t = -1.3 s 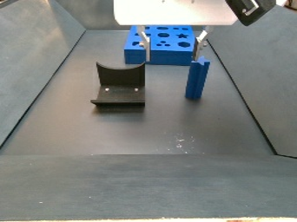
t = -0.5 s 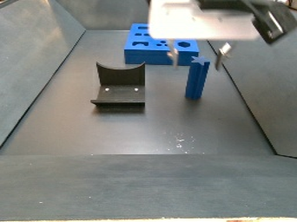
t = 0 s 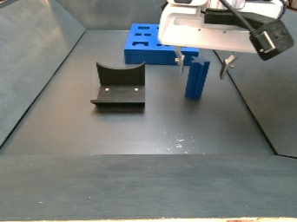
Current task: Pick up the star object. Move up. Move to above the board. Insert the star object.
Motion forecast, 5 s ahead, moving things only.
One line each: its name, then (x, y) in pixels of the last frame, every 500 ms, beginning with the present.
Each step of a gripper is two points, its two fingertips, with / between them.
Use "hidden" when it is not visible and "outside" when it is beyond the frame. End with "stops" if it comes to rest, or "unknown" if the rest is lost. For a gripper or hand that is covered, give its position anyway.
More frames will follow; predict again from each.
blue star peg: (197, 78) (199, 78) (202, 79) (204, 79) (213, 69) (224, 57) (240, 37) (257, 14) hidden hidden hidden
gripper: (183, 73)/(218, 77) (197, 78)/(212, 81) (194, 76)/(209, 78) (195, 75)/(210, 78) (201, 67)/(218, 70) (214, 53)/(232, 56) (227, 33)/(247, 37) (245, 3)/(269, 7) outside outside outside

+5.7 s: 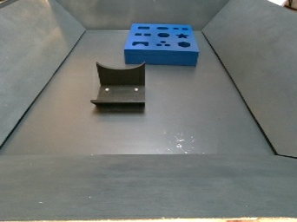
blue star peg: hidden hidden hidden hidden hidden (169, 0) (174, 1) (179, 2) (180, 6) (180, 12) (181, 16)
gripper: outside outside outside outside outside outside outside outside outside (171, 11)/(180, 10) (173, 17)/(182, 16)

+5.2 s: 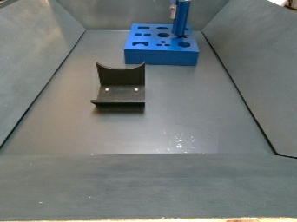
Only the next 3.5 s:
blue star peg: (181, 18) (184, 19) (184, 20) (184, 20) (184, 20) (185, 21) (185, 25) (183, 31)
gripper: (173, 18)/(182, 17) (176, 19)/(185, 18) (177, 19)/(186, 19) (176, 20)/(185, 19) (176, 20)/(185, 19) (178, 21)/(185, 20) (178, 23)/(186, 22) (175, 34)/(183, 32)

